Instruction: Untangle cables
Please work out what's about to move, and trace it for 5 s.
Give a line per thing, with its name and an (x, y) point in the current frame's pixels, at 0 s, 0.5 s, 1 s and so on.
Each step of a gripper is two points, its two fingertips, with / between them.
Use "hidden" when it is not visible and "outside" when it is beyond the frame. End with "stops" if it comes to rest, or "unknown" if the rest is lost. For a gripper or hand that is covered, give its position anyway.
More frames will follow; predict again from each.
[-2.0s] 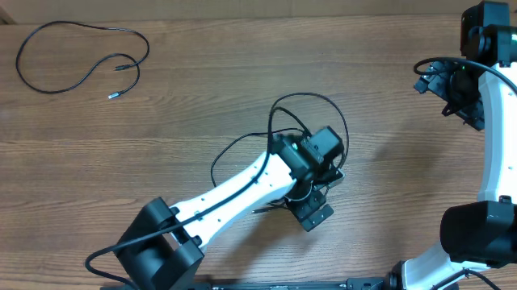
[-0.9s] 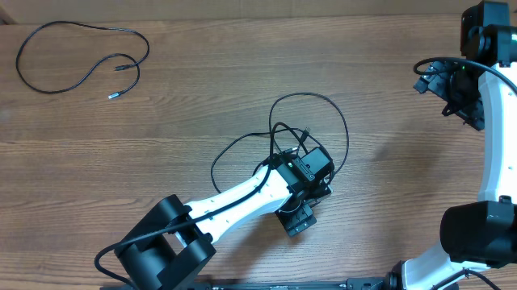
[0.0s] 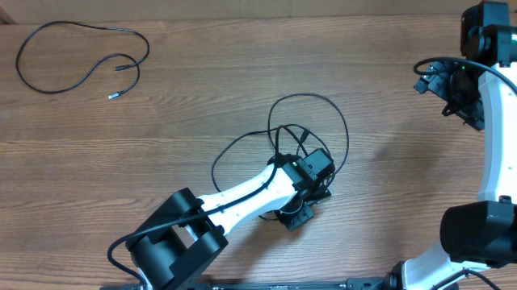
black cable with silver-tipped plug: (270, 165) (281, 140) (285, 95) (191, 98) (115, 109) (132, 103) (138, 106) (104, 126) (70, 146) (56, 156) (64, 154)
robot's left gripper: (290, 217)/(290, 217) (323, 169)/(323, 169) (322, 66)/(322, 66) (195, 28)/(196, 27) (103, 50)/(103, 50) (113, 29)/(113, 29) (56, 55)/(56, 55) outside outside (8, 130)/(8, 130) (49, 119)/(49, 119)

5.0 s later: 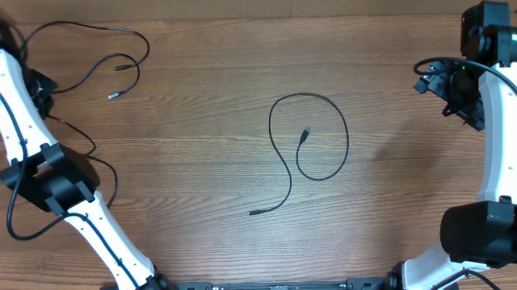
black cable with silver-tipped plug: (65, 153) (53, 163) (53, 171) (58, 169) (58, 169) (56, 169) (51, 168) (45, 157) (49, 148) stops
robot's left gripper: (47, 118)/(47, 118) (70, 155)/(70, 155) (53, 170)/(83, 153) (53, 186)/(73, 152) (65, 178)/(81, 144) (74, 179)/(83, 163) (63, 162)/(64, 161) (60, 142)/(60, 142) (64, 123)/(64, 123) (37, 126)/(52, 90) (119, 85)/(140, 58)

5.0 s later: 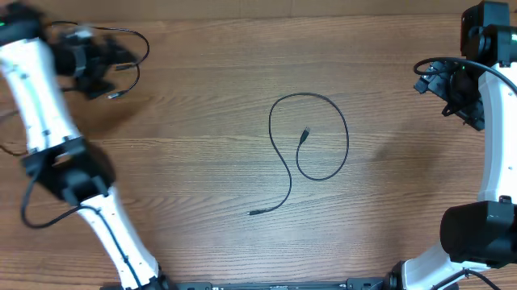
black USB cable: (305, 148) (305, 148) (305, 148) (301, 146) (296, 142) (291, 134) (285, 123) (280, 113) stops
robot's left gripper: (119, 85)/(140, 58) (228, 78)/(263, 80) (267, 100)/(292, 108) (269, 102)/(279, 106) (265, 101)/(265, 101) (241, 41)/(241, 41) (231, 51)/(248, 51) (239, 81)/(259, 82) (242, 80)/(261, 81) (235, 89)/(250, 88) (240, 92)/(240, 92)

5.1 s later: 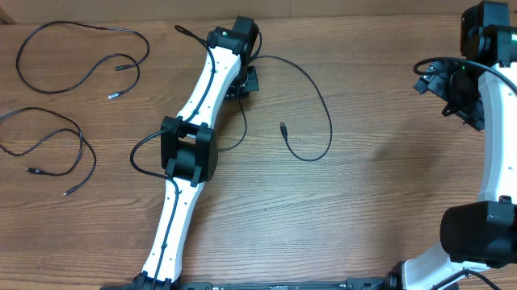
black USB cable: (276, 114) (285, 110) (296, 111) (297, 120) (291, 127) (292, 130) (289, 127) (279, 119) (268, 123) (263, 128) (259, 129)
robot's left gripper: (240, 97)/(240, 97) (250, 81)/(250, 81) (280, 85)/(280, 85) (285, 97)/(285, 97) (278, 100)/(278, 100) (283, 104)/(283, 104) (286, 107)/(286, 107) (267, 93)/(267, 93) (230, 75)/(242, 75) (248, 85)/(260, 85) (247, 87)/(275, 84)
robot's right gripper: (425, 93)/(466, 120) (425, 94)/(466, 120) (421, 85)/(460, 113) (357, 90)/(391, 102) (303, 115)/(323, 90) (308, 102)/(330, 74) (308, 85)/(320, 69) (307, 91)/(307, 91) (297, 109)/(297, 109) (279, 105)/(279, 105) (275, 98)/(275, 98)

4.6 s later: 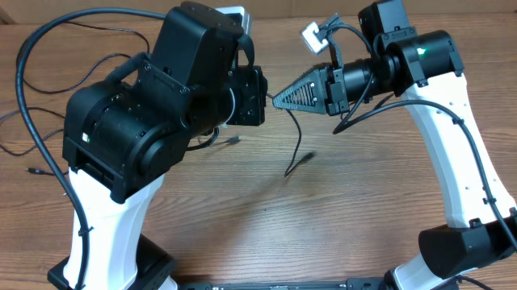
black USB cable: (263, 129) (259, 129) (256, 128) (256, 124) (248, 116) (242, 112) (237, 109) (234, 109) (230, 109) (218, 111) (202, 118)
robot's left gripper: (245, 86)/(266, 86) (247, 86)/(277, 83) (222, 73)/(253, 69) (245, 99)/(289, 68) (246, 91)/(262, 53) (242, 78)/(250, 47) (223, 74)/(229, 43) (229, 71)/(234, 48) (228, 59)/(229, 57) (224, 60)/(224, 60) (205, 71)/(205, 71)
robot's right gripper: (275, 102)/(275, 102) (275, 98)/(275, 98) (275, 98)/(275, 98) (270, 79)/(270, 79) (267, 58)/(267, 58) (251, 62)/(251, 62) (248, 56)/(248, 56) (237, 63)/(237, 63) (237, 63)/(237, 63) (235, 63)/(240, 63) (276, 45)/(292, 56)

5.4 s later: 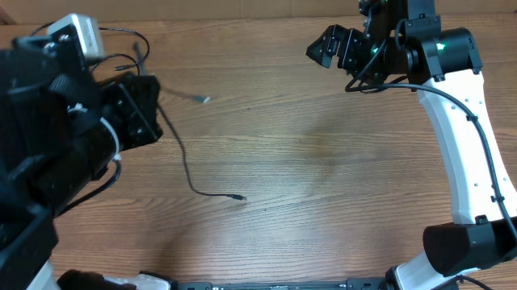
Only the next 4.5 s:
black USB cable: (176, 133) (163, 153) (150, 172) (136, 188) (116, 202) (99, 204) (93, 204) (83, 202) (79, 203) (74, 197)
robot's left gripper: (154, 84)/(154, 84) (139, 108)/(139, 108) (96, 128)/(96, 127) (75, 159)/(75, 159) (34, 198)/(34, 198) (3, 204)/(3, 204) outside outside outside outside

